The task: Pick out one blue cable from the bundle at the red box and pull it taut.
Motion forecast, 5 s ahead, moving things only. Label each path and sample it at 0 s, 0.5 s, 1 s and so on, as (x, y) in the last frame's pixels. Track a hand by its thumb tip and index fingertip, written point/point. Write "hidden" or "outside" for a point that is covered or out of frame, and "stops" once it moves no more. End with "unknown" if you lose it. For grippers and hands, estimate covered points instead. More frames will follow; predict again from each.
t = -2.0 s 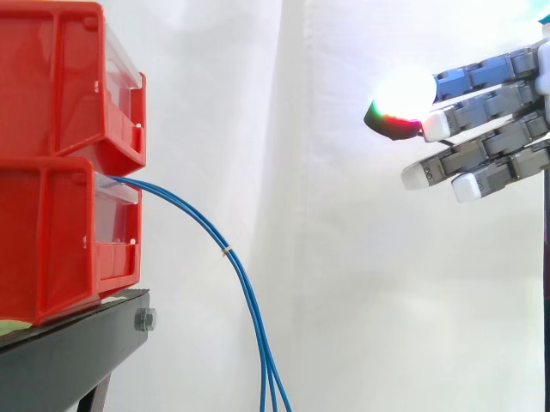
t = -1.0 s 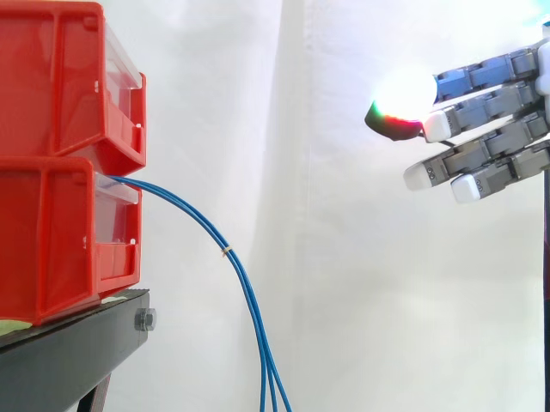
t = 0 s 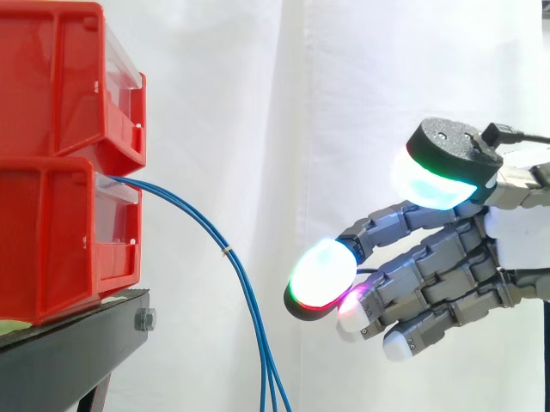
blue cable bundle: (234, 259) (234, 259) (234, 259) (234, 259) (234, 259) (237, 256) (242, 249) (244, 238) (242, 246) (237, 252) (236, 253)
five-fingered robot hand: (411, 180)/(316, 279) (346, 224)/(256, 316) (311, 245)/(222, 332) (296, 250)/(206, 335) (287, 250)/(200, 332) (287, 241)/(208, 317) (284, 225)/(217, 295) (277, 200)/(222, 276) (272, 213)/(220, 287) (264, 227)/(218, 287) (261, 217)/(207, 280)

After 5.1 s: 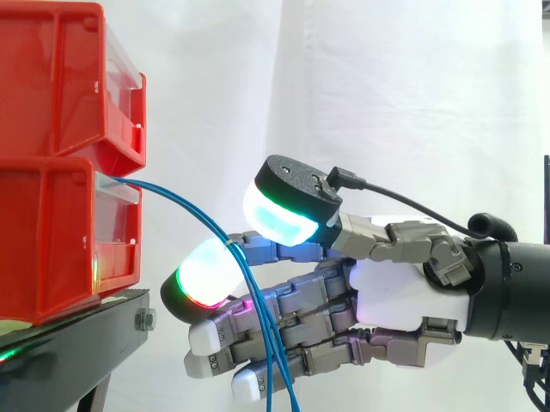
five-fingered robot hand: (260, 214)/(205, 278) (248, 229)/(191, 300) (251, 229)/(195, 301) (253, 228)/(203, 291) (247, 232)/(207, 282) (248, 224)/(204, 277) (255, 205)/(194, 275) (257, 219)/(196, 278) (247, 226)/(193, 276) (246, 224)/(200, 270) (244, 222)/(206, 263)

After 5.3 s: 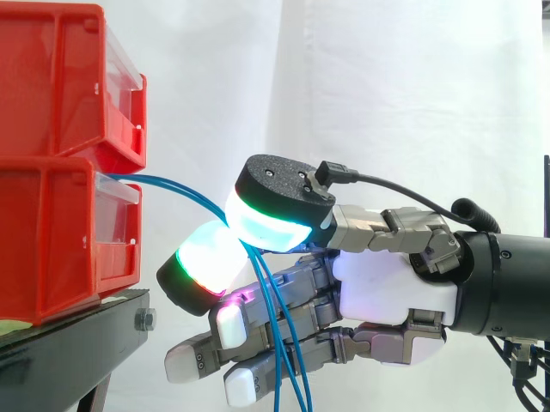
blue cable bundle: (244, 240) (246, 240) (248, 240) (248, 244) (249, 248) (249, 248) (250, 248) (251, 246) (253, 244) (254, 245) (254, 249)
five-fingered robot hand: (243, 221)/(210, 259) (244, 209)/(211, 259) (246, 197)/(212, 259) (244, 213)/(214, 262) (253, 234)/(216, 263) (252, 227)/(216, 264) (248, 213)/(216, 264) (248, 209)/(218, 261) (253, 217)/(222, 255) (259, 231)/(226, 254) (266, 248)/(229, 257)

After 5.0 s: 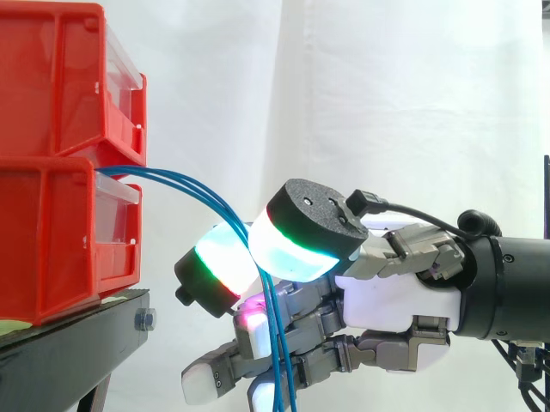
blue cable bundle: (254, 249) (252, 247) (244, 257) (240, 262) (233, 264) (226, 269) (229, 270) (240, 267) (246, 251) (252, 251) (224, 271)
five-fingered robot hand: (266, 248)/(229, 257) (249, 212)/(222, 255) (256, 188)/(215, 266) (247, 180)/(194, 262) (233, 173)/(177, 252) (225, 198)/(176, 266) (225, 220)/(184, 275) (229, 226)/(195, 274) (235, 211)/(202, 257) (250, 215)/(220, 250) (257, 221)/(226, 246)

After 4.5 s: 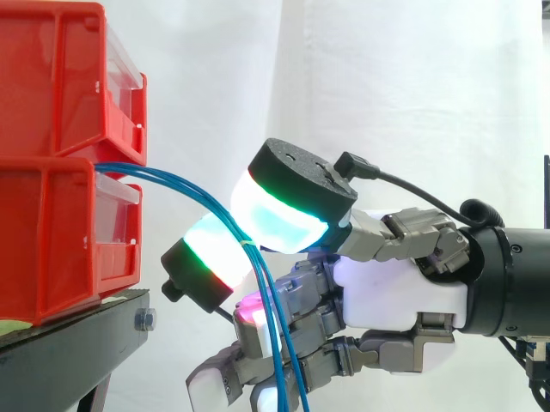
blue cable bundle: (252, 251) (224, 271) (217, 277) (216, 278) (215, 276) (222, 272) (230, 269) (238, 266) (242, 265) (238, 269) (234, 272)
five-fingered robot hand: (250, 215)/(220, 250) (257, 221)/(226, 246) (255, 213)/(197, 279) (242, 208)/(171, 305) (224, 219)/(159, 314) (223, 224)/(170, 305) (232, 213)/(176, 291) (242, 202)/(182, 278) (248, 198)/(185, 273) (249, 204)/(184, 279) (250, 210)/(183, 285)

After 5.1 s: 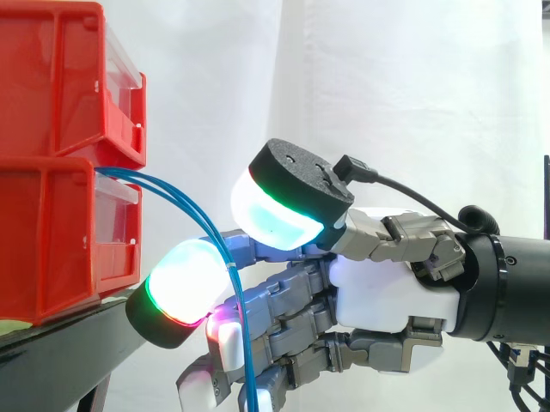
blue cable bundle: (234, 273) (239, 266) (246, 260) (251, 250) (249, 250) (253, 245) (257, 241) (260, 236) stops
five-fingered robot hand: (250, 211)/(183, 287) (246, 223)/(193, 279) (244, 232)/(204, 273) (253, 208)/(205, 261) (242, 203)/(204, 261) (248, 208)/(210, 256) (255, 212)/(217, 251) (261, 216)/(223, 246) (255, 209)/(223, 246) (249, 202)/(222, 246) (243, 195)/(221, 246)

